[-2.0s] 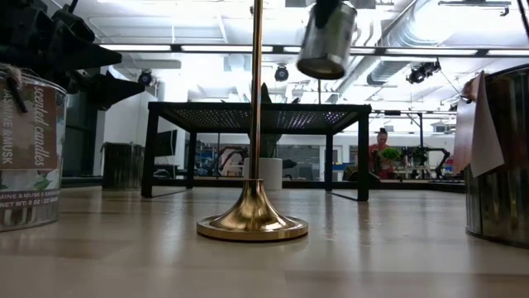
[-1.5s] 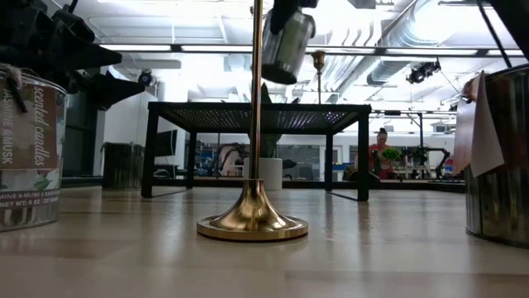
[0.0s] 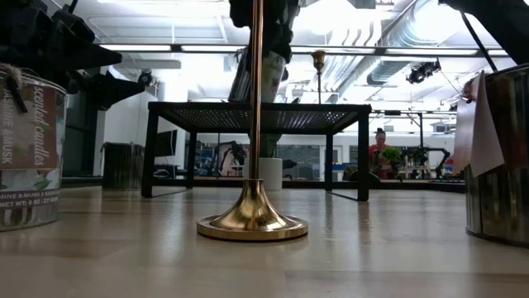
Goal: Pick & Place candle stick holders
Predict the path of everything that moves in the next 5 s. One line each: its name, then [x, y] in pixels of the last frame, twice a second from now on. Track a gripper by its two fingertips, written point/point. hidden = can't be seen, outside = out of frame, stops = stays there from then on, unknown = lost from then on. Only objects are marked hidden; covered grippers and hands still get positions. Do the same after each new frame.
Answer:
robot's right gripper: [250, 69]/[258, 82] [251, 69]/[258, 82] [251, 70]/[260, 82] [245, 58]/[255, 71] [256, 28]/[264, 44] [269, 14]/[272, 27] [285, 16]/[285, 17] [286, 9]/[286, 9] [289, 17]/[289, 17] [298, 59]/[298, 59] [293, 85]/[293, 85]

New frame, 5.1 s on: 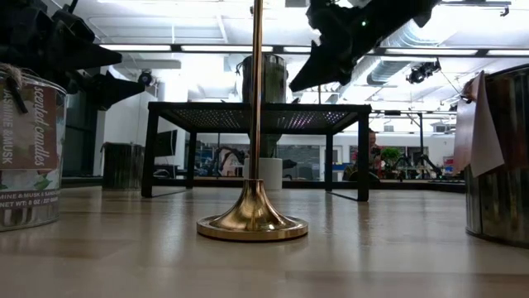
silver candle tin: [264, 81] [257, 83] [242, 87] [239, 88] [238, 88] [234, 89] stops
robot's right gripper: [290, 87]/[290, 87] [270, 93]/[270, 93] [248, 89]/[248, 89] [248, 85]/[248, 85] [249, 93]/[249, 93] [231, 93]/[231, 93] [227, 85]/[227, 85] [251, 104]/[251, 104] [248, 99]/[248, 99] [250, 97]/[250, 97] [287, 80]/[287, 80]

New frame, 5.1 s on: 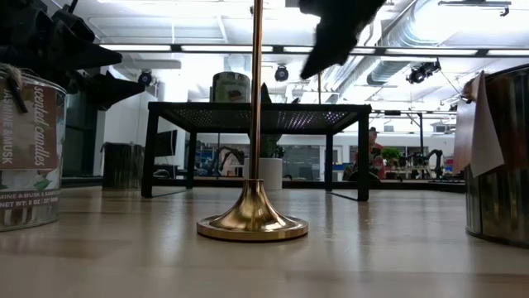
robot's right gripper: [302, 78]/[302, 78] [405, 62]/[399, 68] [526, 23]/[479, 50] outside outside outside outside outside outside outside outside

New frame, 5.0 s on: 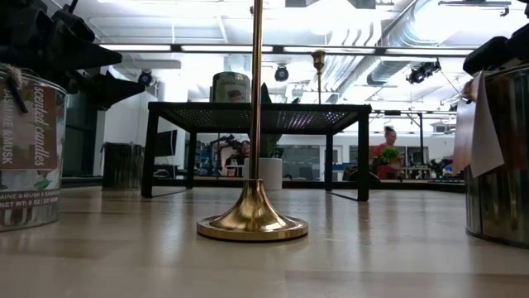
gold candlestick holder: hidden hidden hidden hidden hidden [424, 61] [389, 61] [354, 61] [326, 61] stops
robot's right gripper: outside outside outside outside [465, 52]/[465, 53] [403, 31]/[403, 31] [353, 30]/[353, 30] [329, 46]/[330, 47] [320, 53]/[320, 53] [320, 57]/[320, 57] [319, 57]/[319, 58]

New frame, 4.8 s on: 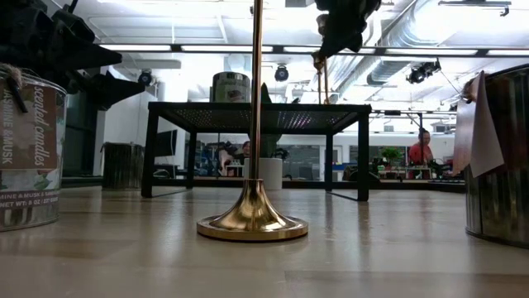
robot's right gripper: [319, 58]/[319, 58] [318, 56]/[318, 56] [317, 59]/[318, 59] [315, 61]/[315, 61] [315, 63]/[315, 63] [317, 62]/[317, 66] [333, 60]/[334, 66] [365, 47]/[364, 55] [421, 40]/[413, 53] [439, 49]/[415, 67] [379, 37]/[349, 67]

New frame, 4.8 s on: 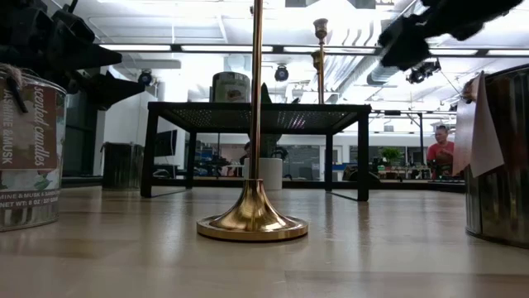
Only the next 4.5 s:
tall gold candlestick holder: [254, 121] [254, 121] [254, 121] [254, 121] [254, 121] [254, 120] [253, 114] [283, 79] [317, 46] [339, 33]
robot's right gripper: [415, 40]/[380, 65] [334, 29]/[313, 62] [282, 17]/[270, 59] [251, 0]/[246, 45] [251, 9]/[248, 34] outside/[241, 15] [241, 4]/[241, 6] outside outside outside

